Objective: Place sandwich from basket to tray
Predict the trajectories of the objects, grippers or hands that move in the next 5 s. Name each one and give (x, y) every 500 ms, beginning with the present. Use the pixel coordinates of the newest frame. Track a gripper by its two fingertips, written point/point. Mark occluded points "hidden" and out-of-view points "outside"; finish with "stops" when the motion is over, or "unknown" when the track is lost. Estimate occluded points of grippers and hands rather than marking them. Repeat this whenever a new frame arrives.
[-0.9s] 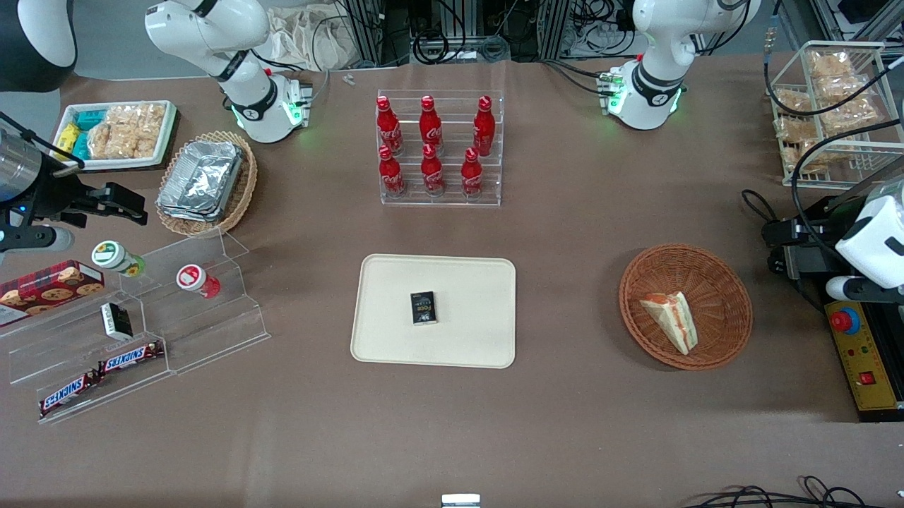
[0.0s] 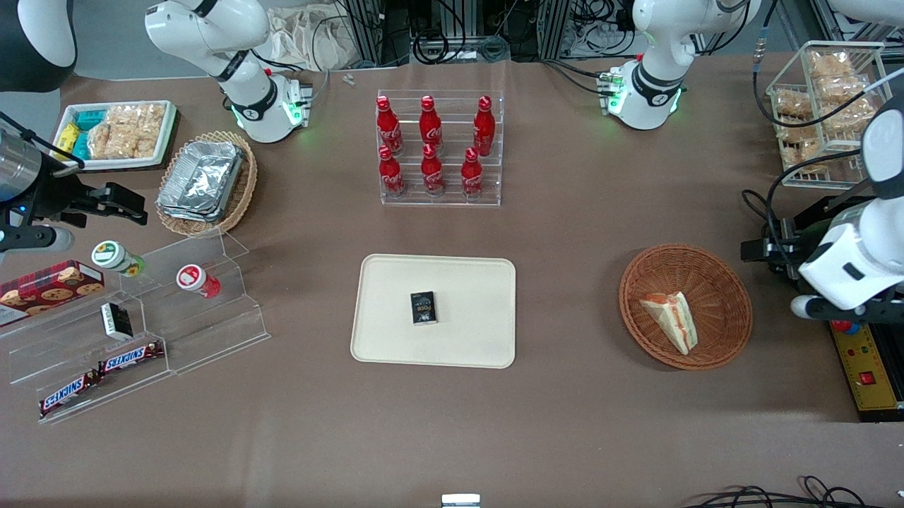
wrapped triangular sandwich: (672, 319) (672, 319) (672, 319) (672, 319) (672, 319) (675, 313) (681, 286) (600, 284) (525, 292) (500, 300) (500, 301)
gripper: (745, 262)/(802, 264) (707, 269)/(758, 272) (671, 297)/(713, 290) (670, 313)/(704, 297) (663, 319)/(691, 302) (670, 310)/(683, 302) (682, 272)/(690, 268) (613, 252)/(622, 251) (516, 276)/(524, 277) (500, 289)/(508, 290) (496, 292)/(511, 295)

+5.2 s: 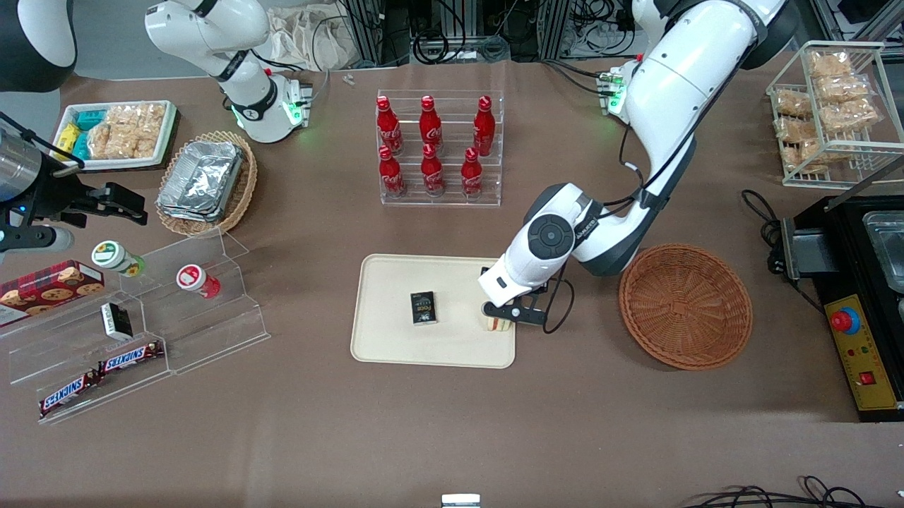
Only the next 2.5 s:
gripper: (493, 292)/(516, 295) (503, 292)/(543, 294) (581, 271)/(628, 272) (699, 239)/(753, 244) (747, 234)/(804, 235) (753, 227)/(811, 228)

